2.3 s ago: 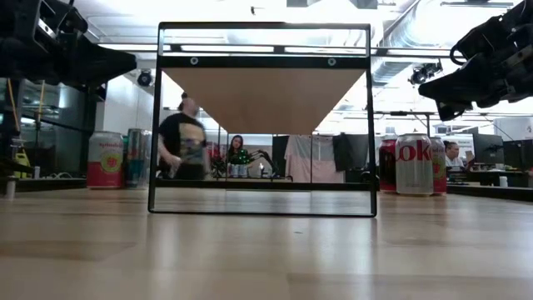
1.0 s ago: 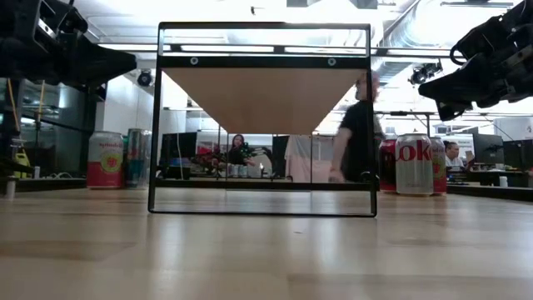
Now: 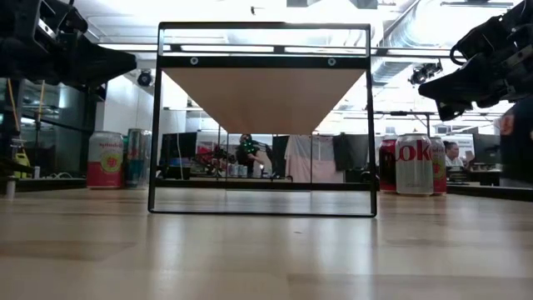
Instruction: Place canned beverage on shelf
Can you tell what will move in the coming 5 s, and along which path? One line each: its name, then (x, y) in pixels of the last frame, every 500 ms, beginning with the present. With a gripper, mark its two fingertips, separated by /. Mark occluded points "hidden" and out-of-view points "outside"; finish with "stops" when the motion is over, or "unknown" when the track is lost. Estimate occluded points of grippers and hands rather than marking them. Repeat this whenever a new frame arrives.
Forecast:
robot's left gripper: (138, 66)/(138, 65) (138, 66)/(138, 65) (138, 66)/(138, 65) (138, 66)/(138, 65) (138, 66)/(138, 65) (138, 66)/(138, 65) (138, 66)/(138, 65) (138, 66)/(138, 65) (138, 66)/(138, 65) (138, 66)/(138, 65) (138, 54)/(137, 53)

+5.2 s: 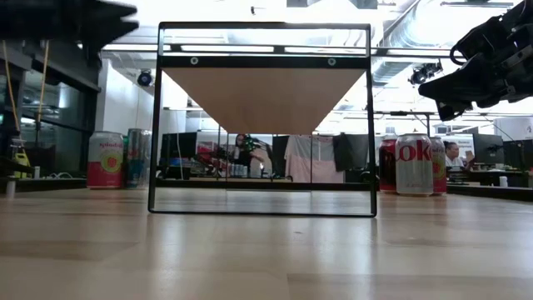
slim blue and silver can: (138, 158) (138, 158) (138, 158) (138, 158) (138, 158) (141, 158) (143, 157) (143, 157) (143, 157) (154, 132) (171, 90)
robot's left gripper: (141, 20)/(140, 11) (157, 32)/(174, 31) (129, 79)/(149, 81) (131, 117)/(150, 120) (131, 127)/(149, 131) (134, 128)/(152, 131) (139, 130)/(157, 130) (137, 129)/(156, 130) (135, 132)/(155, 134) (138, 142)/(156, 144) (141, 125)/(152, 125)

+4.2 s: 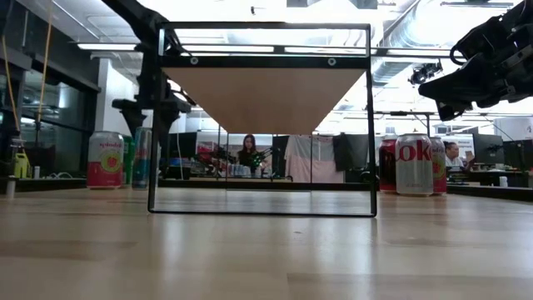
slim blue and silver can: (143, 157) (160, 115) (178, 73) (212, 37) (231, 39) (234, 39) (236, 40) (235, 41) (242, 40) (252, 40) (260, 39)
robot's left gripper: (136, 140)/(156, 141) (140, 142)/(153, 143) (146, 91)/(156, 91) (203, 28)/(209, 22) (229, 52)/(235, 45) (230, 52)/(235, 45) (230, 49)/(235, 42) (229, 50)/(234, 43) (228, 50)/(232, 43) (241, 35)/(244, 25) (248, 31)/(250, 22)
robot's right gripper: (418, 92)/(418, 92) (418, 92)/(418, 92) (418, 92)/(418, 92) (418, 92)/(418, 92) (418, 92)/(418, 92) (418, 92)/(418, 92) (420, 9)/(419, 9) outside (280, 18)/(288, 42) (269, 37)/(274, 54) (255, 32)/(258, 50)

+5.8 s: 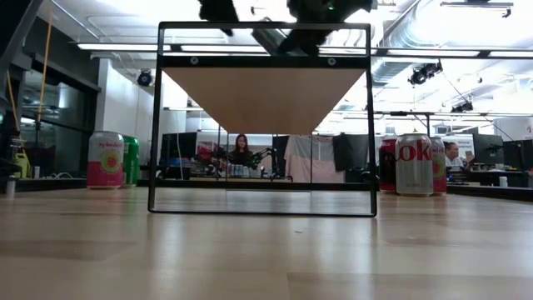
slim blue and silver can: (278, 46) (306, 59) (307, 42) (264, 46) (259, 42) (257, 38) (255, 38) (244, 49) hidden hidden hidden
robot's left gripper: (226, 34)/(231, 27) (228, 29)/(235, 18) (226, 13)/outside outside (238, 29)/(242, 15) (256, 31)/(260, 17) (256, 27)/(258, 21) (235, 37)/(237, 33) (241, 66)/(244, 62) (243, 75)/(246, 72) (241, 80)/(247, 75)
robot's right gripper: (278, 51)/(280, 61) (309, 68)/(309, 79) (302, 43)/(305, 54) (255, 51)/(260, 64) (251, 42)/(255, 56) (249, 39)/(253, 54) (248, 36)/(253, 53) (269, 39)/(275, 55) (282, 26)/(287, 43) stops

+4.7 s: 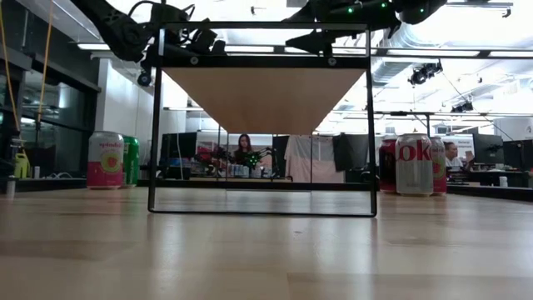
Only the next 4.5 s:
robot's left gripper: (242, 78)/(246, 74) (240, 80)/(247, 74) (229, 63)/(237, 54) outside outside outside outside outside stops
robot's right gripper: (281, 26)/(286, 43) (281, 26)/(286, 43) (281, 26)/(286, 43) (300, 15)/(304, 36) outside/(329, 12) outside/(330, 8) outside/(393, 10) outside outside outside

